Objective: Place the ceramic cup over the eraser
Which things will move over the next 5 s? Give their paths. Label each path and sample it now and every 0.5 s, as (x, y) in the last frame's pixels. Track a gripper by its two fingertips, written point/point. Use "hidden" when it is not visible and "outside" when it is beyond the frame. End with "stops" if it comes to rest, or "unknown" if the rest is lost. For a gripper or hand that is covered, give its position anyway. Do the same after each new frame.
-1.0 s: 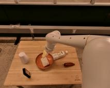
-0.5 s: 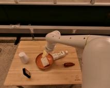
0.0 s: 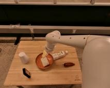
robot's right gripper: (43, 58)/(51, 52) (43, 58)/(51, 52) (43, 58)/(51, 52) (42, 58)/(50, 52) (32, 59)/(39, 51) (25, 64)/(31, 53) (21, 62)/(26, 52) (20, 62)/(24, 52) (19, 63)/(24, 53) (18, 63)/(22, 53) (18, 62)/(20, 56)

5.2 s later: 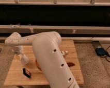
white ceramic cup: (24, 59) (26, 58) (28, 57) (29, 57) (29, 61) (29, 65) (26, 68) (25, 69) (25, 69) (26, 70) (27, 72)
robot's right gripper: (19, 60)/(21, 56) (21, 58)/(22, 55) (24, 57)/(25, 54) (26, 57)/(26, 53) (25, 61)/(26, 57) (24, 65)/(24, 61) (22, 69)/(22, 64) (21, 70)/(21, 65) (19, 70)/(19, 66) (21, 73)/(21, 66) (21, 77)/(23, 63)

